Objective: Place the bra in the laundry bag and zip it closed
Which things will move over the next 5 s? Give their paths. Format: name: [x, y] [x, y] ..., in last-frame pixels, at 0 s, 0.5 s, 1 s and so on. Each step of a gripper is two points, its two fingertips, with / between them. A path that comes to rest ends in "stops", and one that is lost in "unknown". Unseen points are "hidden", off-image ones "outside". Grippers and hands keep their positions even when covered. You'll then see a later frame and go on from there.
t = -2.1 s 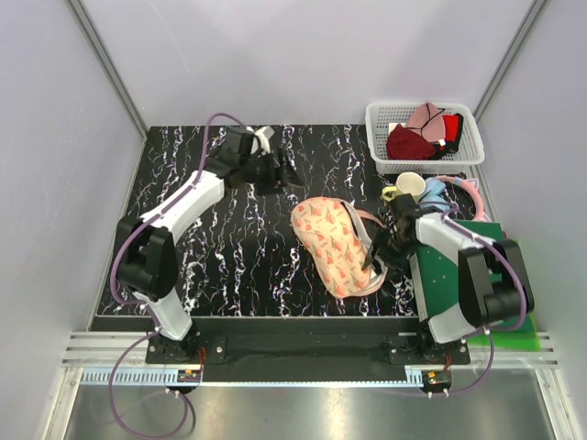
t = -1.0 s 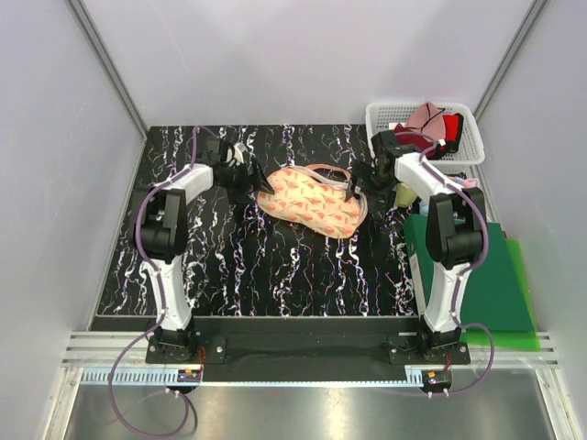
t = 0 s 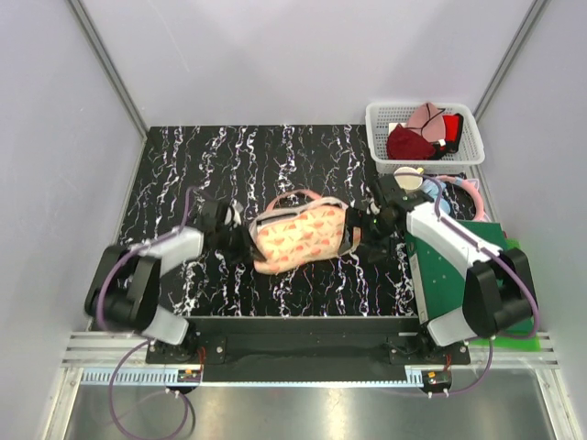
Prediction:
peach patterned laundry bag: [302, 236] [306, 242] [308, 242] [309, 242] [305, 235] [298, 225] [298, 223] [295, 222] [295, 223] [293, 225] [295, 228]
robot's left gripper: [263, 259]/[264, 258] [257, 269]/[267, 263] [261, 263]/[266, 260] [263, 258]/[263, 258] [257, 243]/[257, 243] [249, 236]/[249, 236] [235, 227]/[258, 221] [237, 215]/[260, 218] [253, 212]/[262, 213] [261, 228]/[261, 228] [261, 233]/[261, 233]
robot's right gripper: [340, 252]/[367, 259] [339, 239]/[364, 244] [349, 222]/[368, 223] [357, 223]/[357, 223] [349, 206]/[349, 206] [345, 206]/[346, 206] [341, 218]/[365, 223] [329, 251]/[352, 261] [315, 259]/[335, 271] [296, 251]/[313, 264] [284, 249]/[298, 263]

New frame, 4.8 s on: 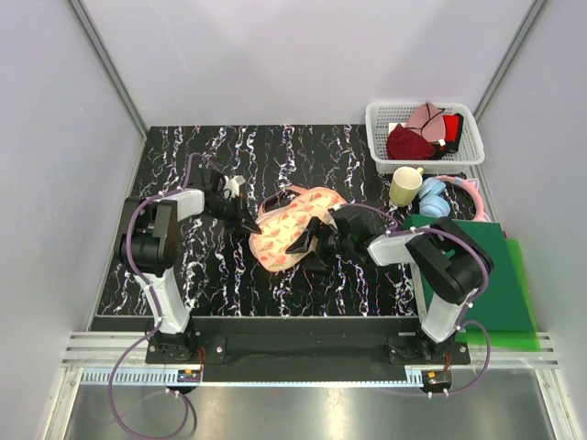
peach patterned laundry bag: [294, 227] [296, 227] [295, 223] [297, 221] [298, 220] [298, 220] [299, 219] [299, 224] [300, 227] [308, 227] [311, 224]
robot's left gripper: [260, 232]/[260, 232] [262, 235]/[263, 234] [231, 217]/[250, 211] [263, 272]/[276, 274] [265, 265]/[283, 267] [275, 257]/[282, 258] [280, 255]/[280, 255] [278, 262]/[278, 262] [285, 272]/[285, 272] [281, 266]/[284, 267] [273, 266]/[284, 268]
robot's right gripper: [287, 251]/[303, 265] [284, 246]/[293, 257] [286, 246]/[289, 250] [285, 244]/[287, 248] [286, 245]/[288, 250] [285, 244]/[288, 249] [287, 245]/[288, 248] [288, 250]/[290, 253] [295, 257]/[297, 260] [297, 253]/[299, 255] [298, 246]/[300, 249]

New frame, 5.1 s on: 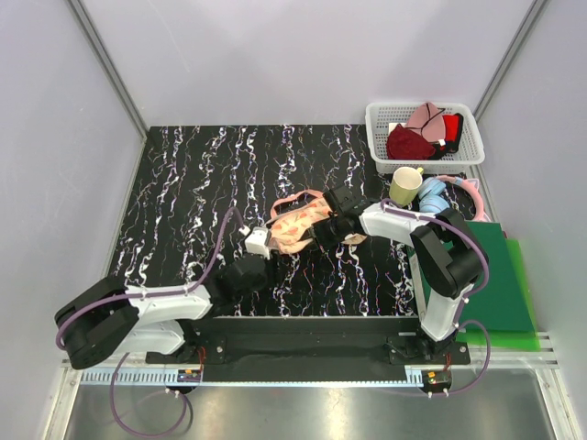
robot's left gripper: [274, 264]/[287, 266] [285, 254]/[295, 256] [286, 254]/[286, 254] [278, 246]/[287, 247] [279, 243]/[285, 244] [281, 239]/[287, 240] [282, 236]/[282, 236] [284, 261]/[284, 261] [297, 279]/[297, 279] [310, 282]/[310, 282] [309, 282]/[309, 282]
robot's right gripper: [298, 246]/[299, 248] [297, 242]/[298, 245] [297, 242]/[298, 245] [295, 238]/[296, 241] [292, 233]/[293, 236] [293, 234]/[293, 237] [292, 233]/[293, 236] [300, 241]/[301, 244] [307, 244]/[321, 255] [315, 255]/[329, 269] [318, 263]/[318, 263]

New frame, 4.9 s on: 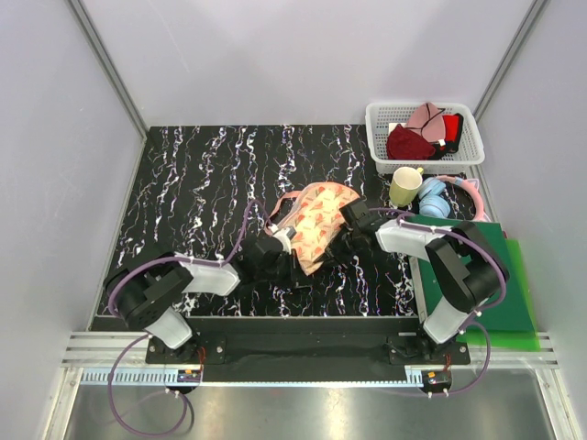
peach patterned laundry bag: [316, 224] [308, 217] [313, 217] [316, 215] [313, 216] [297, 220] [294, 226] [291, 230] [285, 236] [287, 240] [300, 229]
robot's left gripper: [311, 282]/[311, 282] [294, 268]/[294, 268] [308, 276]/[308, 276] [324, 273]/[324, 273] [300, 269]/[300, 269] [310, 275]/[310, 275] [327, 271]/[327, 271] [285, 264]/[285, 264] [305, 256]/[305, 256] [316, 253]/[316, 253] [282, 270]/[282, 270]
robot's right gripper: [318, 263]/[318, 263] [316, 249]/[316, 249] [322, 257]/[337, 266] [324, 258]/[326, 261] [337, 257]/[337, 257] [331, 238]/[346, 249] [327, 256]/[330, 259] [329, 250]/[329, 250] [323, 235]/[340, 246] [315, 241]/[323, 249] [327, 241]/[327, 241]

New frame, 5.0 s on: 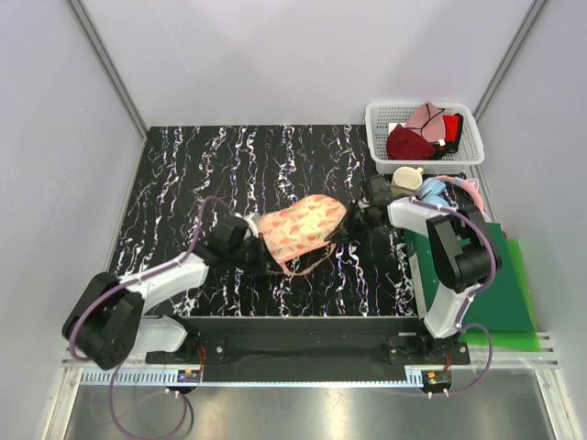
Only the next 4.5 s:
peach patterned laundry bag: [300, 228] [303, 219] [316, 207] [314, 210] [289, 214] [287, 212] [286, 212] [285, 220] stops
robot's left gripper: [282, 270]/[282, 270] [288, 262]/[288, 262] [313, 252]/[313, 252] [303, 261]/[303, 261] [284, 268]/[284, 268] [309, 249]/[309, 249] [305, 257]/[305, 257] [270, 265]/[274, 264] [290, 269]/[305, 275] [276, 294]/[284, 305]
robot's right gripper: [327, 241]/[327, 241] [322, 225]/[336, 234] [314, 237]/[326, 249] [317, 244]/[317, 244] [309, 230]/[316, 235] [314, 236]/[333, 250] [315, 238]/[315, 238] [320, 242]/[326, 247] [333, 256]/[362, 259] [354, 279]/[370, 286]

